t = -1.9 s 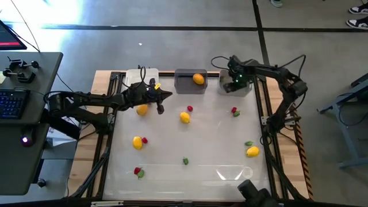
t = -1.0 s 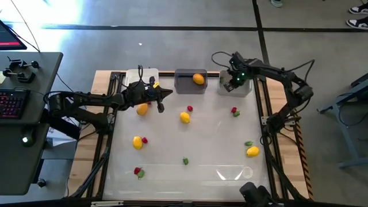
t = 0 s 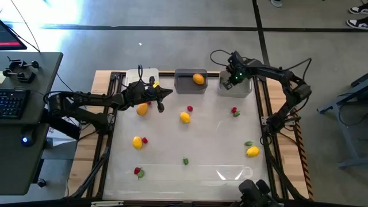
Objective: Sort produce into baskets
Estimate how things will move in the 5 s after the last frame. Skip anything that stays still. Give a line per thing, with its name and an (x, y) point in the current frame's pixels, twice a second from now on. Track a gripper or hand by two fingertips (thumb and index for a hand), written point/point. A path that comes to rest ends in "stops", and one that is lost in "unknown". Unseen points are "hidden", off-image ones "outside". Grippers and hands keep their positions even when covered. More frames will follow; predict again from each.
robot's right gripper: (232, 82)/(232, 82) (234, 75)/(236, 72) (230, 74)/(233, 69) (230, 77)/(233, 72) (231, 75)/(231, 75) (232, 71)/(232, 71) (231, 73)/(231, 73) (230, 73)/(232, 69) (223, 82)/(223, 81) (226, 96)/(226, 96) (231, 99)/(231, 99)

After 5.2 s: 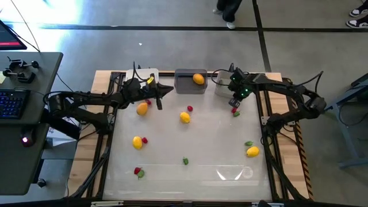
robot's left gripper: (174, 88)/(174, 88) (175, 94)/(175, 94) (173, 93)/(173, 94) (172, 92)/(172, 92) (173, 96)/(173, 96) (173, 101)/(173, 101) stops
robot's right gripper: (236, 98)/(236, 98) (239, 93)/(239, 93) (237, 93)/(237, 93) (233, 93)/(233, 93) (236, 93)/(236, 93) (222, 98)/(222, 98) (199, 111)/(199, 110) (194, 114)/(195, 110) (193, 112)/(194, 109) (193, 110)/(195, 105) (193, 111)/(196, 106)

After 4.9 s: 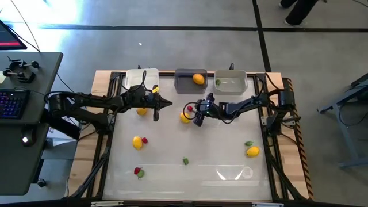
red strawberry: (190, 108) (190, 108) (190, 108) (190, 106) (188, 106) (187, 105) (183, 105) (180, 108) (177, 108) stops
robot's left gripper: (172, 103)/(172, 104) (172, 104)/(172, 104) (172, 104)/(172, 104) (172, 105)/(172, 105) (171, 106)/(171, 106) (172, 108)/(172, 111) (172, 104)/(173, 111) (176, 103)/(178, 111) (178, 105)/(179, 113) (171, 102)/(174, 109) (175, 102)/(176, 109)
robot's right gripper: (193, 111)/(196, 105) (192, 113)/(194, 109) (190, 111)/(193, 107) (191, 109)/(192, 106) (191, 107)/(191, 106) (191, 103)/(191, 103) (183, 103)/(183, 103) (181, 104)/(181, 104) (182, 106)/(182, 106) stops

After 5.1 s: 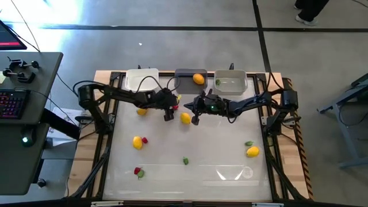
red strawberry: (175, 106) (175, 106) (166, 93) (157, 80) (152, 72) hidden hidden hidden hidden (152, 86) (152, 86)
robot's left gripper: (174, 102)/(176, 109) (174, 105)/(175, 111) (174, 103)/(175, 106) (155, 81)/(157, 84) (148, 78)/(150, 81) (149, 81)/(152, 84) (148, 74)/(153, 79) (153, 81)/(157, 87) (159, 98)/(160, 106) (161, 102)/(162, 110) (159, 102)/(161, 108)

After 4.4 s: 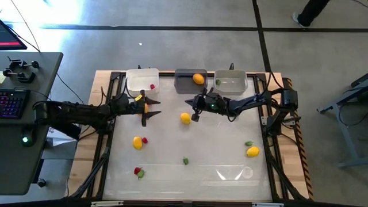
yellow lemon: (185, 118) (185, 118) (185, 118) (185, 118) (185, 118) (184, 116) (186, 101) (187, 81) (192, 83) (195, 86) hidden
hand on the right: outside outside outside outside outside outside outside (209, 198)/(206, 190) (211, 202)/(210, 194) (213, 201)/(214, 192) outside
robot's right gripper: (186, 101)/(186, 101) (187, 102)/(187, 102) (186, 113)/(188, 106) (185, 120)/(189, 110) (181, 121)/(187, 111) (182, 119)/(185, 114) (186, 98)/(187, 92) (188, 80)/(188, 75) (190, 85)/(191, 81) (194, 88)/(195, 82) (192, 87)/(193, 77)

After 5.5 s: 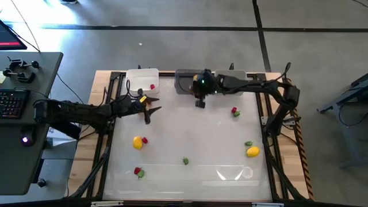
robot's right gripper: (192, 95)/(192, 93) (191, 125)/(191, 124) (194, 148)/(195, 141) (240, 144)/(243, 134) (249, 145)/(250, 136) (250, 145)/(251, 142) (236, 141)/(236, 139) (224, 126)/(225, 124) (225, 83)/(226, 82) (229, 84)/(231, 83) (226, 83)/(233, 79)

